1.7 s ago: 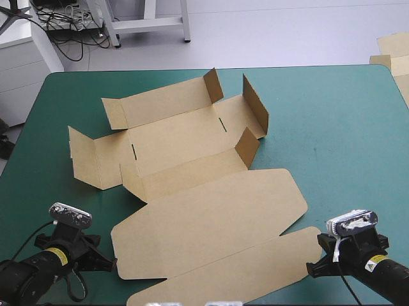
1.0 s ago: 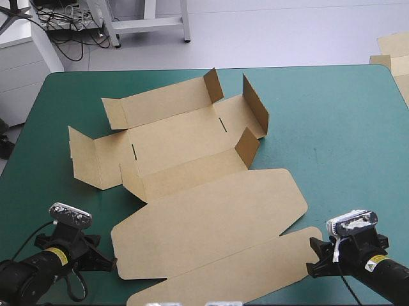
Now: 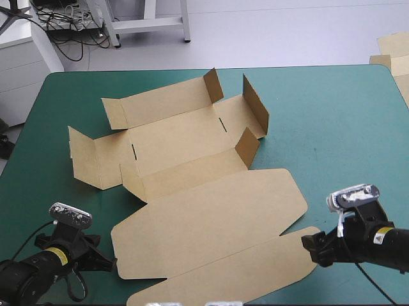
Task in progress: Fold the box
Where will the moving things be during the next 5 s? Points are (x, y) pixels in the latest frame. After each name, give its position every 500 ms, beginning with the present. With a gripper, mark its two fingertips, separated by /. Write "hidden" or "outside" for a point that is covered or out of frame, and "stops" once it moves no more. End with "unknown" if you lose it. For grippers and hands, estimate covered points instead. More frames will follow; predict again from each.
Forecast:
brown cardboard box: (196, 191) (196, 191) (196, 191) (197, 192) (201, 193) (212, 182) (209, 175) (204, 188) (205, 201) (207, 208) (210, 214)
left gripper: (96, 236)/(100, 238) (96, 236)/(100, 238) (96, 236)/(100, 238) (96, 236)/(100, 238) (96, 236)/(100, 238) (93, 225)/(97, 228) (83, 208)/(87, 210) (76, 204)/(81, 207) stops
right gripper: (302, 238)/(325, 231) (277, 207)/(298, 198) (251, 175)/(272, 165) (232, 148)/(250, 139) (235, 139)/(240, 136) (235, 118)/(239, 115) (222, 108)/(225, 104) (205, 122)/(207, 118) (201, 135)/(203, 130) (216, 129)/(220, 120) (231, 123)/(238, 110)

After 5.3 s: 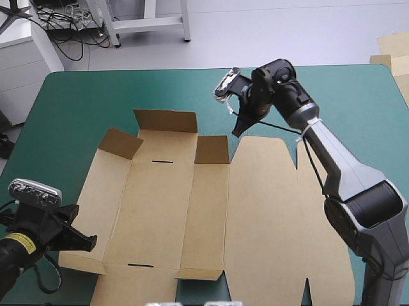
left gripper: (74, 205)/(79, 207) (74, 205)/(79, 207) (74, 206)/(79, 208) (73, 205)/(77, 207) (98, 186)/(102, 188) (103, 155)/(106, 158) (57, 160)/(60, 163) (34, 159)/(41, 167) (39, 155)/(54, 170) (61, 178)/(70, 189) (84, 200)/(85, 208)
right gripper: (239, 120)/(247, 105) (287, 96)/(296, 87) (315, 131)/(326, 119) (340, 218)/(354, 205) (351, 223)/(362, 214) stops

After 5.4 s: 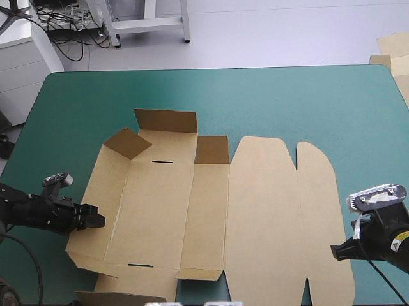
brown cardboard box: (212, 218) (211, 215) (210, 211) (215, 208) (224, 204) (235, 208) (232, 212) (228, 213) stops
left gripper: (104, 219)/(100, 225) (101, 210)/(98, 215) (99, 201)/(97, 206) (118, 171)/(117, 176) (151, 128)/(152, 132) (191, 127)/(191, 131) (194, 133)/(195, 136) stops
right gripper: (352, 225)/(362, 217) (353, 223)/(361, 216) (355, 220)/(361, 215) (361, 213)/(367, 209) (369, 203)/(376, 200) (369, 206)/(375, 204) (367, 211)/(375, 209) (363, 209)/(380, 206) (352, 180)/(375, 186) (332, 142)/(345, 138) (310, 113)/(310, 90)

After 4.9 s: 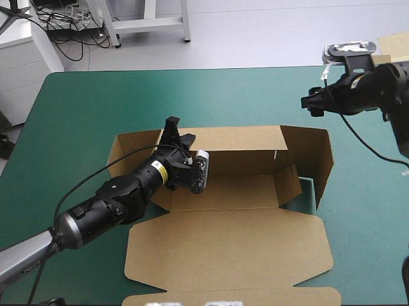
brown cardboard box: (226, 213) (226, 213) (226, 214) (223, 215) (221, 217) (221, 217) (221, 216) (225, 216) (243, 212) (255, 205) (256, 200)
left gripper: (193, 135)/(194, 138) (193, 135)/(194, 138) (193, 135)/(194, 138) (193, 135)/(194, 138) (193, 135)/(194, 138) (193, 135)/(194, 138) (193, 135)/(194, 138) (194, 136)/(196, 139) (216, 127)/(209, 145) (231, 125)/(217, 154) (224, 140)/(211, 167)
right gripper: (313, 114)/(311, 91) (301, 112)/(306, 90) (298, 130)/(303, 109) (292, 154)/(298, 138) (287, 178)/(294, 167) (274, 187)/(281, 181) (267, 175)/(277, 170) (270, 162)/(283, 160) (283, 155)/(298, 153) (292, 149)/(303, 146) (295, 145)/(300, 143)

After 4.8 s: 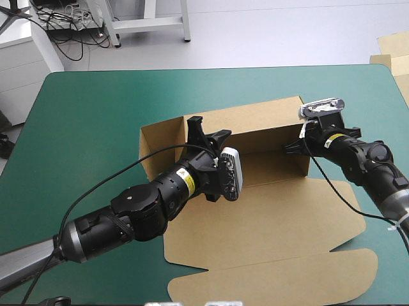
brown cardboard box: (256, 200) (256, 200) (256, 201) (254, 205) (252, 206) (251, 207) (249, 201) (244, 194) stops
left gripper: (230, 132)/(215, 161) (216, 146)/(205, 172) (177, 121)/(174, 144) (91, 117)/(95, 121) (75, 150)/(78, 153) (80, 165)/(83, 168) (80, 163)/(83, 166) (81, 164)/(84, 167) (81, 164)/(84, 167) (81, 165)/(85, 169) (82, 169)/(85, 172)
right gripper: (295, 145)/(300, 143) (295, 145)/(300, 143) (295, 146)/(300, 144) (295, 148)/(300, 146) (294, 147)/(300, 145) (290, 141)/(296, 139) (278, 135)/(289, 132) (273, 129)/(291, 124) (281, 104)/(296, 100) (281, 101)/(297, 97) (272, 125)/(295, 119)

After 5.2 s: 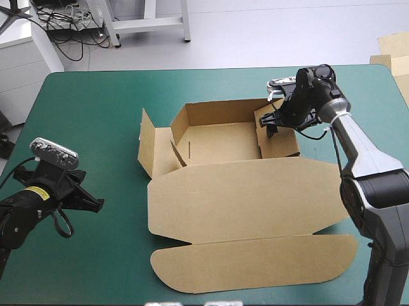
brown cardboard box: (245, 194) (247, 196) (246, 194) (276, 162) (276, 155) (267, 154) (256, 158) (258, 161) (261, 159) (254, 151) (247, 142)
left gripper: (82, 170)/(86, 173) (82, 171)/(86, 174) (82, 171)/(86, 174) (56, 167)/(59, 171) (82, 162)/(84, 167) (114, 144)/(115, 149) (124, 122)/(126, 127) (142, 118)/(144, 124) (159, 117)/(163, 124) (153, 108)/(166, 115) (147, 99)/(168, 106)
right gripper: (268, 136)/(293, 129) (280, 134)/(289, 131) (281, 126)/(286, 124) (319, 83)/(324, 80) (336, 79)/(342, 75) (328, 74)/(334, 71) (315, 74)/(321, 71) (305, 75)/(312, 71) (297, 73)/(303, 70) (291, 72)/(297, 68) (284, 70)/(291, 67)

